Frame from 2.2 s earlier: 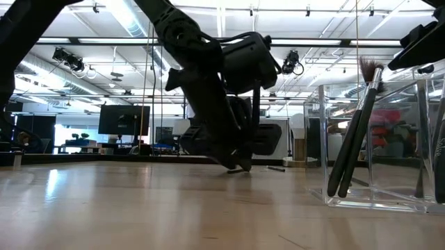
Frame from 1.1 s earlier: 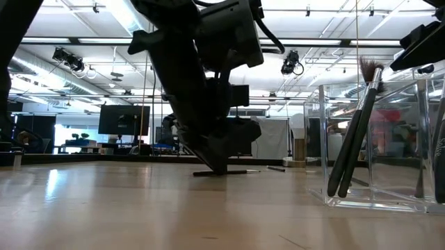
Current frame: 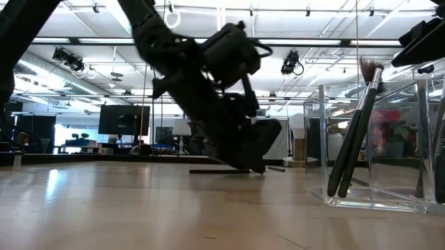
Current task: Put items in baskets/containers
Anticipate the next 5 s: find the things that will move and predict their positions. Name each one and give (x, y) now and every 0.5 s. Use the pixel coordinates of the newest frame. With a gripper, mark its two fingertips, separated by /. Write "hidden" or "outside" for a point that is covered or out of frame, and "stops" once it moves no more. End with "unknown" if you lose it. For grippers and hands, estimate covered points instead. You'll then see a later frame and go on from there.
thin black brush with silver ferrule: (228, 172) (231, 172) (238, 173) (249, 173) (256, 173) (256, 173) (256, 173) (257, 173) (260, 173) (272, 157) (296, 109)
robot's left gripper: (246, 175)/(260, 177) (237, 189)/(246, 194) (250, 197)/(250, 197) (273, 177)/(273, 177) (275, 167)/(276, 167) (272, 164)/(278, 164) (266, 188)/(267, 191) (267, 199)/(267, 199) (282, 179)/(282, 179) (294, 158)/(294, 158) (310, 101)/(311, 100)
robot's right gripper: (408, 57)/(395, 64) (408, 57)/(395, 63) (408, 57)/(395, 63) (408, 57)/(395, 63) (408, 57)/(395, 63) (408, 56)/(395, 62) (409, 49)/(394, 56) (413, 49)/(396, 56) (413, 50)/(397, 57) (413, 50)/(397, 57) (387, 76)/(377, 81)

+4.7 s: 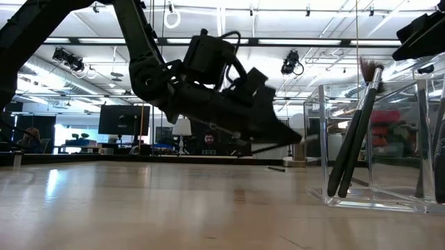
thin black brush with silver ferrule: (279, 147) (307, 85) (318, 70) (326, 62) (361, 50) hidden (378, 31) (368, 76) (361, 102) (359, 109) (359, 111)
robot's left gripper: (300, 141)/(301, 141) (325, 73)/(326, 73) (349, 39)/(349, 38) (349, 42)/(350, 41) (343, 25)/(350, 14) (298, 53)/(308, 44) (268, 59)/(279, 54) (266, 62)/(276, 58) (266, 63)/(276, 59) stops
robot's right gripper: (412, 51)/(396, 57) (364, 75)/(357, 82) (364, 22)/(350, 35) (358, 33)/(357, 34) (376, 34)/(376, 34) outside outside (382, 18)/(381, 19) (363, 44)/(353, 50) (348, 19)/(331, 31) (373, 50)/(363, 56)

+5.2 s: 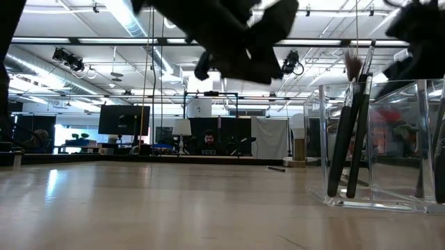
slim black makeup brush: (275, 169) (275, 169) (275, 169) (275, 169) (275, 169) (275, 169) (271, 169) (264, 168) stops
robot's left gripper: (270, 81)/(281, 77) (283, 137)/(296, 132) (266, 142)/(284, 139) (255, 147)/(273, 144) (260, 159)/(277, 156) (261, 167)/(282, 164) (250, 173)/(272, 173) (247, 172)/(267, 174) (256, 170)/(274, 170) (261, 174)/(272, 175) (271, 186)/(272, 186)
robot's right gripper: (385, 93)/(377, 97) (392, 108)/(384, 112) (390, 104)/(381, 108) (389, 103)/(381, 108) (387, 99)/(378, 104) (386, 97)/(378, 102) (387, 102)/(378, 107) (387, 101)/(378, 106) (387, 101)/(378, 106) (389, 101)/(380, 106) (395, 101)/(384, 107)

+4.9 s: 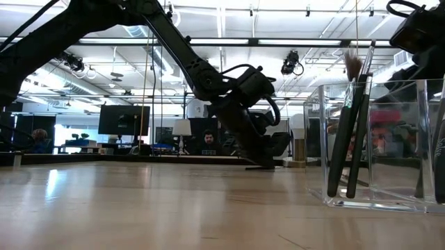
slim black makeup brush: (265, 168) (274, 168) (285, 155) (318, 112) (353, 63) (354, 60) (354, 60) (353, 58) (391, 3) (417, 41) (424, 90)
robot's left gripper: (268, 185)/(272, 185) (282, 184)/(283, 185) (287, 152)/(289, 152) (329, 106)/(330, 106) (371, 44)/(372, 42) (373, 42)/(374, 41) (372, 43)/(374, 41) (371, 40)/(374, 37) (331, 43)/(349, 24) (279, 30)/(299, 22) (269, 23)/(292, 13)
robot's right gripper: (391, 101)/(381, 107) (397, 102)/(386, 108) (382, 118)/(375, 122) (366, 117)/(359, 124) (358, 69)/(348, 80) (379, 35)/(365, 49) (379, 30)/(369, 41) (376, 25)/(375, 26) outside outside (424, 38)/(421, 40)

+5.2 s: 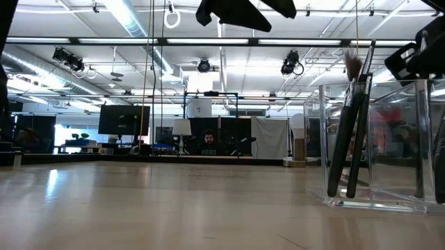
slim black makeup brush: (421, 112) (421, 130) stops
fine-tipped black brush: (350, 179) (350, 179) (350, 179) (350, 179) (350, 179) (349, 179) (348, 179) (315, 178) (288, 176) (287, 176) (291, 176)
robot's left gripper: (270, 28)/(294, 17) (272, 33)/(297, 22) (281, 90)/(307, 85) (293, 149)/(316, 142) (308, 153)/(334, 150) (305, 171)/(332, 169) (298, 181)/(325, 182) (272, 172)/(291, 177) (231, 134)/(246, 142) (249, 148)/(274, 151) (243, 167)/(258, 174)
robot's right gripper: (420, 62)/(417, 64) (437, 50)/(406, 69) outside outside outside outside outside outside outside outside outside

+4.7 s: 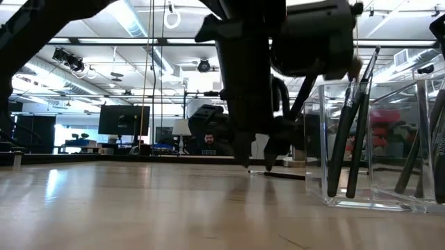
robot's left gripper: (246, 163)/(268, 168) (219, 160)/(230, 168) (205, 147)/(214, 156) (216, 149)/(217, 150) (205, 130)/(205, 130) (253, 117)/(253, 117) (265, 110)/(266, 110) (278, 106)/(279, 106) (264, 132)/(264, 132) (187, 157)/(187, 157) (166, 140)/(166, 139)
robot's right gripper: outside outside outside (380, 131)/(381, 133) (344, 138)/(345, 139) (350, 138)/(351, 138) (381, 148)/(383, 147) (393, 167)/(395, 162) (392, 173)/(392, 173) (376, 172)/(376, 172) (315, 169)/(315, 169)

